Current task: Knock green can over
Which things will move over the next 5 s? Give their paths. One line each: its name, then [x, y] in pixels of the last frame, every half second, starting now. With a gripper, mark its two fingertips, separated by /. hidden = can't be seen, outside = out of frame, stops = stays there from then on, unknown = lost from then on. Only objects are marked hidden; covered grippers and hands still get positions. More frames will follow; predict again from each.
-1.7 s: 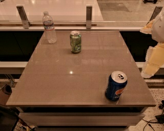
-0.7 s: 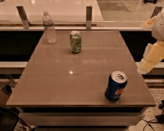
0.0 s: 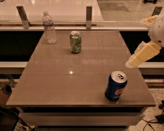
robot gripper: [128, 65]/[141, 22] [122, 56]/[137, 16] [115, 50]/[130, 15] [107, 45]/[121, 16] [99, 43]/[115, 19] [89, 42]/[108, 23] [85, 42]/[104, 25] [82, 44]/[102, 27] [80, 45]/[100, 30] [77, 46]/[97, 31] [74, 46]/[94, 32]

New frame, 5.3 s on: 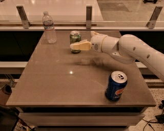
green soda can: [76, 42] [76, 42] [76, 42] [75, 42] [75, 42] [75, 42] [75, 42] [78, 42] [82, 42] [85, 42] [87, 39]
robot gripper: [71, 47]/[92, 32] [69, 46]/[89, 32] [67, 44]/[84, 33] [69, 42]/[80, 34] [70, 41]/[79, 35] [70, 41]/[79, 35] [70, 40]/[79, 35] [73, 41]/[82, 35] [76, 42]/[85, 35] [80, 41]/[89, 35] [81, 39]/[90, 32]

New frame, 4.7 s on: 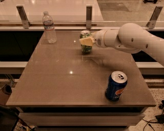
green soda can: [86, 41] [87, 38] [88, 37] [88, 39] [88, 42] [89, 45] [89, 46] [84, 46] [82, 47] [81, 47] [80, 48]
robot gripper: [80, 41]/[89, 34] [81, 38]/[90, 32] [82, 37]/[90, 31] [82, 39]/[90, 33] [82, 43]/[89, 37] [82, 46]/[88, 39] [81, 48]/[87, 40] [77, 49]/[83, 41] [75, 50]/[80, 42] [73, 50]/[79, 42] [73, 50]/[79, 42]

